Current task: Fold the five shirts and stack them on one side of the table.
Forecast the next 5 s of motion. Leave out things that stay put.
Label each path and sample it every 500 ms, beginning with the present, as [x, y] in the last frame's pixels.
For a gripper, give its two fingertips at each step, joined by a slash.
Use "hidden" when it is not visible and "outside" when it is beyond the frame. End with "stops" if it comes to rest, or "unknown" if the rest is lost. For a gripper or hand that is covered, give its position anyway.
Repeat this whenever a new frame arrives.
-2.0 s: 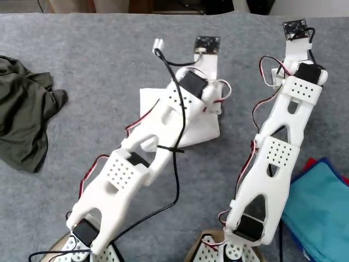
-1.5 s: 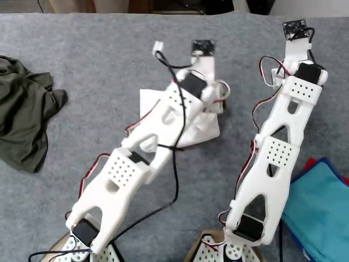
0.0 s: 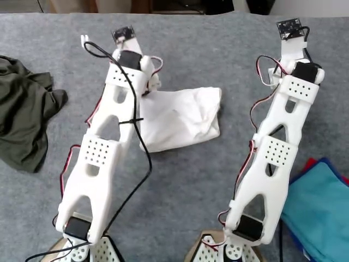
white shirt: [179, 118] [175, 116] [172, 114] [171, 114] [171, 115] [171, 116] [172, 116] [172, 116] [175, 117] stops
left gripper: [147, 100]/[152, 98] [138, 102]/[142, 99] [129, 104]/[133, 101] [114, 98]/[118, 96] [85, 94]/[90, 91] [71, 92]/[75, 89] stops
right gripper: [275, 96]/[280, 96] [254, 95]/[258, 93] [232, 93]/[236, 91] [219, 110]/[223, 107] [204, 127]/[207, 124] [198, 132]/[201, 129] [199, 132]/[203, 129] [206, 135]/[209, 132] [215, 138]/[219, 134] [203, 114]/[206, 110] [190, 107]/[193, 104]

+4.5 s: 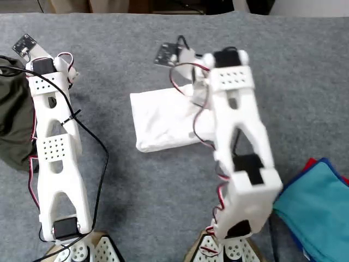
right gripper: [203, 114]/[206, 110] [190, 107]/[193, 104] [177, 101]/[181, 98] [177, 102]/[180, 98] [168, 108]/[172, 105] [176, 106]/[179, 103] [187, 104]/[190, 101] [205, 115]/[208, 111] [215, 130]/[218, 127] [213, 134]/[216, 130] [209, 135]/[212, 131]

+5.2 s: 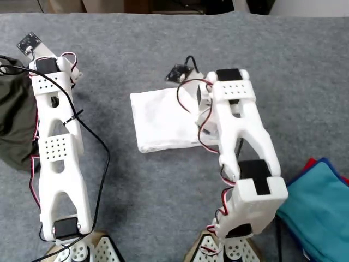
left gripper: [74, 92]/[77, 88] [79, 92]/[83, 89] [109, 96]/[113, 94] [142, 101]/[146, 99] [142, 104]/[146, 103] [136, 107]/[140, 106] [130, 103]/[135, 102] [133, 108]/[138, 107] [143, 134]/[148, 134] [149, 146]/[153, 146] [138, 132]/[143, 132]
right gripper: [207, 135]/[210, 132] [219, 140]/[222, 137] [226, 130]/[230, 127] [220, 136]/[224, 134] [212, 142]/[215, 140] [210, 141]/[214, 138] [211, 127]/[215, 124] [212, 109]/[215, 106] [206, 104]/[210, 101] [204, 99]/[208, 96] [208, 96]/[213, 93]

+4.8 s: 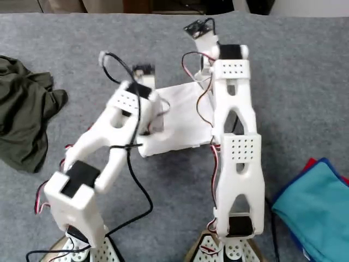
left gripper: [148, 140]/[153, 139] [123, 121]/[128, 120] [123, 112]/[135, 108] [123, 104]/[142, 96] [117, 99]/[135, 91] [115, 98]/[133, 90] [115, 98]/[133, 90] [120, 110]/[139, 102] [124, 123]/[144, 119] [139, 123]/[152, 118] [147, 112]/[151, 110]
right gripper: [206, 96]/[210, 93] [212, 96]/[217, 93] [209, 113]/[218, 112] [207, 130]/[220, 130] [199, 129]/[217, 130] [199, 128]/[215, 129] [203, 128]/[210, 128] [204, 127]/[208, 128] [204, 127]/[208, 128] [204, 127]/[208, 128] [204, 123]/[209, 123]

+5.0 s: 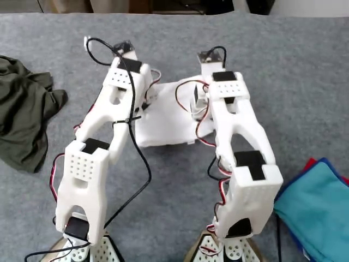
white shirt: [176, 112] [209, 107] [242, 102] [297, 136] [312, 159] [330, 191] [330, 199] [330, 208] [330, 213] stops
left gripper: [147, 112]/[151, 110] [175, 110]/[179, 108] [203, 108]/[207, 107] [248, 137]/[252, 136] [261, 150]/[266, 150] [285, 181]/[288, 183] [284, 184]/[290, 187] [284, 187]/[291, 191] [253, 173]/[261, 176] [176, 133]/[184, 132] [99, 92]/[107, 88]
right gripper: [204, 123]/[209, 123] [237, 123]/[242, 124] [270, 123]/[274, 124] [334, 162]/[339, 163] [342, 192]/[346, 195] outside outside outside outside outside [221, 136]/[228, 132]

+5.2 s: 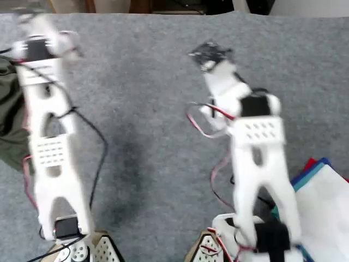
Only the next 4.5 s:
olive green shirt: [23, 111] [23, 111] [23, 111] [23, 111] [23, 111] [23, 111] [23, 111] [23, 108] [28, 105] [33, 109]
left gripper: [68, 76]/[76, 71] outside outside outside outside outside outside outside [22, 103]/[26, 99] [48, 99]/[52, 96]
right gripper: [221, 136]/[228, 132] [173, 114]/[180, 109] [158, 107]/[164, 103] [171, 102]/[176, 98] [177, 103]/[182, 98] [191, 106]/[197, 102] [206, 110]/[211, 106] [217, 114]/[223, 110] [218, 118]/[224, 114] [218, 120]/[224, 116]

